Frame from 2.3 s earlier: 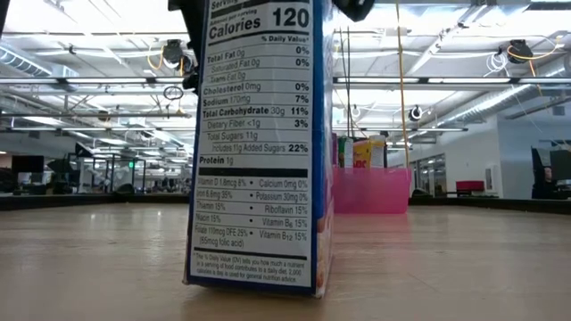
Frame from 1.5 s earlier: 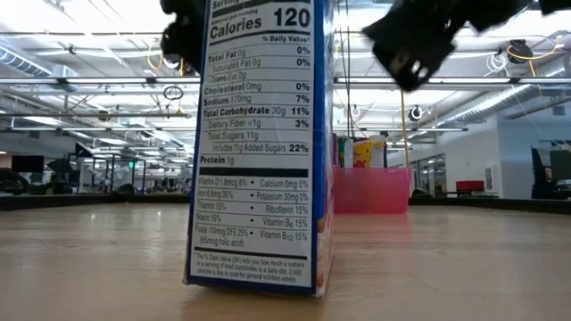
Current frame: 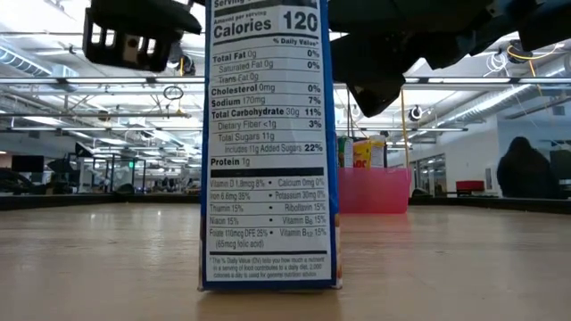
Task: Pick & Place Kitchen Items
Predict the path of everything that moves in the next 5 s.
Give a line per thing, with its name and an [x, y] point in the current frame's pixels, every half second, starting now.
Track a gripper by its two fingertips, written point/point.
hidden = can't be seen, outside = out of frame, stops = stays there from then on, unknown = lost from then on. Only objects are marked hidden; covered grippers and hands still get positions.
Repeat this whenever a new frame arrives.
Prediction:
blue Frosted Flakes cereal box: [269, 136] [275, 136] [279, 135] [275, 128] [263, 78] [179, 69] [210, 75] [241, 97] [264, 129] [274, 149] [274, 164]
robot's left gripper: [193, 35]/outside [247, 62]/outside [267, 64]/outside [279, 35]/[280, 33] [257, 26]/[257, 26] [184, 9]/[184, 9] [213, 39]/[213, 39] [236, 75]/[236, 75] [261, 107]/[261, 106] [273, 126]/[273, 126] [269, 131]/[278, 121]
robot's right gripper: [319, 36]/[304, 75] [317, 27]/[302, 67] [324, 28]/[311, 59] [320, 36]/[316, 46] [313, 32]/[303, 67] [301, 15]/[288, 61] outside/[273, 12] outside outside outside outside

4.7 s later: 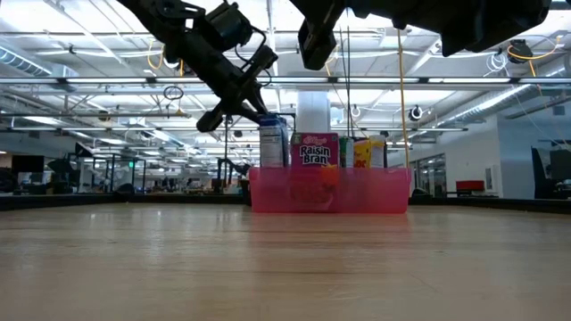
blue Frosted Flakes cereal box: [275, 152] [274, 171] stops
robot's left gripper: [272, 126]/[273, 125] [267, 133]/[280, 118] [286, 105]/[297, 77] [241, 73]/[252, 51] [157, 28]/[161, 10] [127, 103]/[130, 85] [117, 140]/[110, 120] [118, 151]/[111, 146] stops
robot's right gripper: outside outside outside outside/[327, 17] [440, 18]/[429, 40] [435, 64]/[430, 80] [436, 62]/[433, 74] [441, 114]/[438, 117] stops

